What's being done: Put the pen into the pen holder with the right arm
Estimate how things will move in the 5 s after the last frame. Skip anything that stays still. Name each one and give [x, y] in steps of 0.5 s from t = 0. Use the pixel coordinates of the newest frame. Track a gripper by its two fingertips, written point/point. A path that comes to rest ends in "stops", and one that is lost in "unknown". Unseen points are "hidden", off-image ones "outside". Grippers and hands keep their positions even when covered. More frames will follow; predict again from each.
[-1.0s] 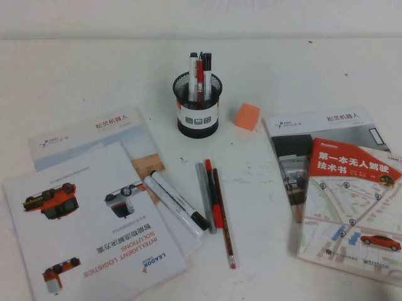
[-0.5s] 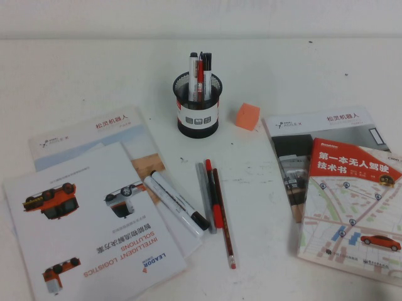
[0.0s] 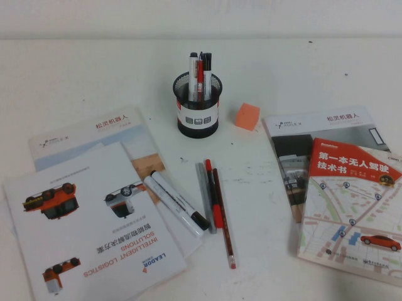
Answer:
dark red pencil with eraser: [224, 218] [224, 218] [224, 218] [224, 218] [224, 218] [224, 218] [224, 218] [223, 218] [223, 218] [230, 211] [221, 140]
black pen with red cap: [214, 194] [214, 194] [214, 194] [214, 194] [214, 194] [214, 194] [212, 195] [211, 195] [204, 195] [209, 194] [212, 193]
robot's right gripper: outside outside outside [366, 202]/[366, 202] [282, 205]/[282, 205] [233, 202]/[233, 202] [223, 203]/[224, 203] [226, 208]/[241, 202] [218, 209]/[233, 205] [226, 205]/[228, 204] [215, 160]/[218, 159]

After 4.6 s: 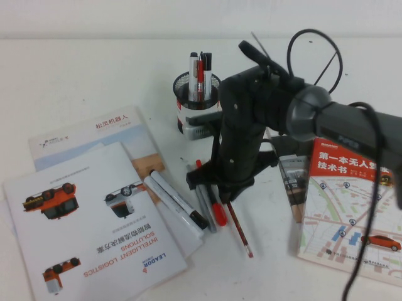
dark red pencil with eraser: [231, 209] [219, 123] [212, 48] [216, 38] [201, 64] [202, 77] stops
robot's right gripper: [225, 197]/[227, 197] [214, 144]/[217, 143] [221, 46]/[223, 46] [213, 30]/[215, 29] [199, 54]/[217, 50] [257, 18]/[258, 18] [358, 70]/[358, 70] [389, 142]/[389, 142] outside outside outside

